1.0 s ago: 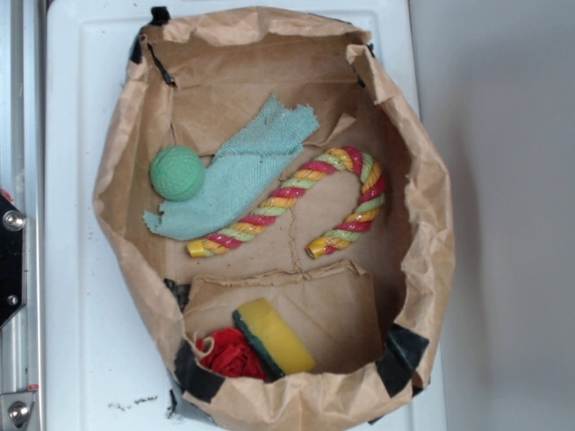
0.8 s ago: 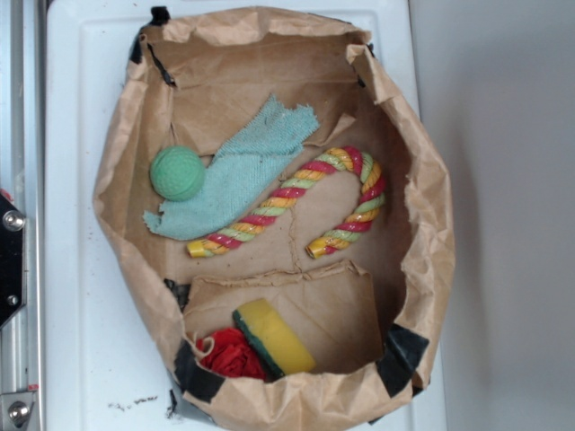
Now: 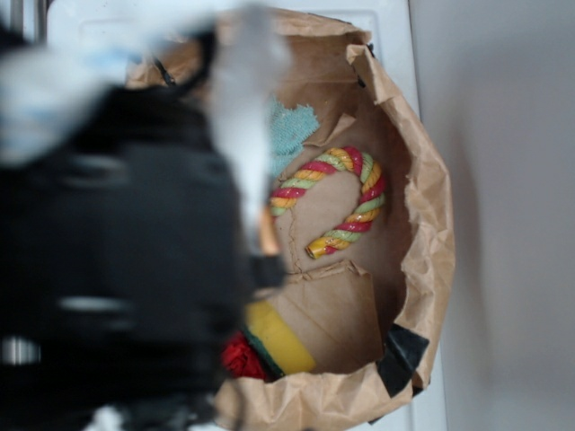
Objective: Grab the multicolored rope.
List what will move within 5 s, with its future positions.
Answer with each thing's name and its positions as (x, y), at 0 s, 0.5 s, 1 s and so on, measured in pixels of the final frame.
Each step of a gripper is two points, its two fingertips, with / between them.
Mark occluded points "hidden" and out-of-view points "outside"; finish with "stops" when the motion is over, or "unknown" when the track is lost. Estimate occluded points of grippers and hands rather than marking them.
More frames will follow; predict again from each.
multicolored twisted rope: (300, 198) (300, 198) (300, 198) (300, 198) (300, 198) hidden hidden hidden hidden hidden (311, 208)
robot's right gripper: (212, 193)/(238, 338) (279, 179)/(295, 287) (279, 170)/(300, 276) (303, 172)/(327, 267) (346, 166)/(374, 245) (342, 173)/(366, 248) (333, 190)/(349, 266) (341, 190)/(364, 276) (355, 187)/(381, 272) (360, 200)/(385, 280) (357, 207)/(381, 282)

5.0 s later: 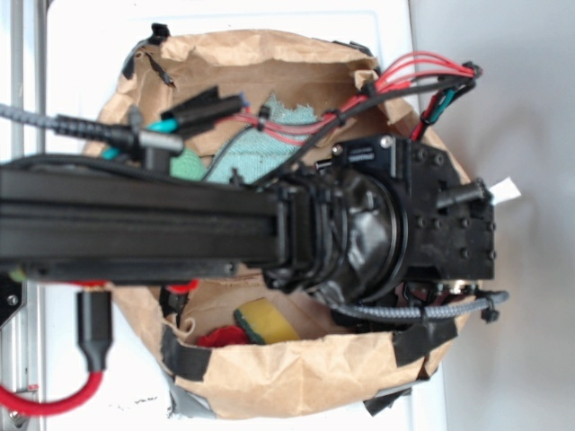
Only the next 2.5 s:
multicolored twisted rope: (311, 208) (309, 208) (307, 208) (298, 191) (290, 176) (300, 148)
robot's right gripper: (357, 207)/(381, 282) (361, 214)/(378, 269) (361, 228)/(370, 256) (356, 211)/(365, 237) (344, 147)/(358, 176) (328, 129)/(341, 161)

